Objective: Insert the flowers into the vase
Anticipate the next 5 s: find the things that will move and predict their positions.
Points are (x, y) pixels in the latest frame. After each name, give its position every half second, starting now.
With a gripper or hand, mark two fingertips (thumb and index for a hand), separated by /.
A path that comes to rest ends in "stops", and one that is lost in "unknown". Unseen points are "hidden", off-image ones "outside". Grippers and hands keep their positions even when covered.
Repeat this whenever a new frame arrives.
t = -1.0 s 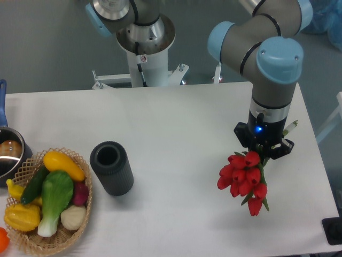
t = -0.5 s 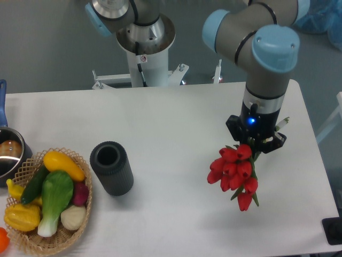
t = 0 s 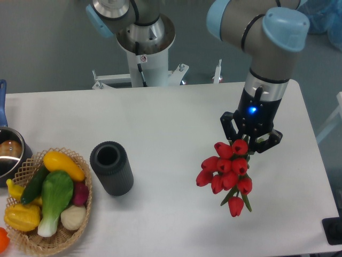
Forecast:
red tulip bouquet: (229, 172) (226, 176) (210, 167) (193, 140) (165, 116) (142, 102) (125, 102) (109, 102) (105, 108) (109, 123) (104, 142)
gripper: (240, 157)/(240, 157) (236, 164)/(236, 164) (217, 167)/(216, 167) (198, 148)/(196, 147) (173, 128)/(172, 127) (137, 108)/(136, 107) (127, 101)/(126, 100) (108, 109)/(107, 108) (109, 114)/(108, 113) (116, 125)/(115, 124) (110, 143)/(109, 142)

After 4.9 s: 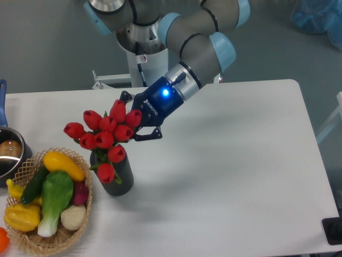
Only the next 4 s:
red tulip bouquet: (105, 140) (100, 153) (98, 156) (100, 154) stops
human hand: outside outside outside outside outside outside outside (127, 206)/(101, 189) (130, 191)/(103, 180)
gripper: (111, 142)/(110, 141) (110, 152)/(109, 150) (107, 158)/(103, 152) (118, 164)/(103, 146) (130, 166)/(108, 140) (154, 162)/(128, 137) (184, 152)/(154, 131) (230, 154)/(201, 139) (287, 144)/(256, 134)

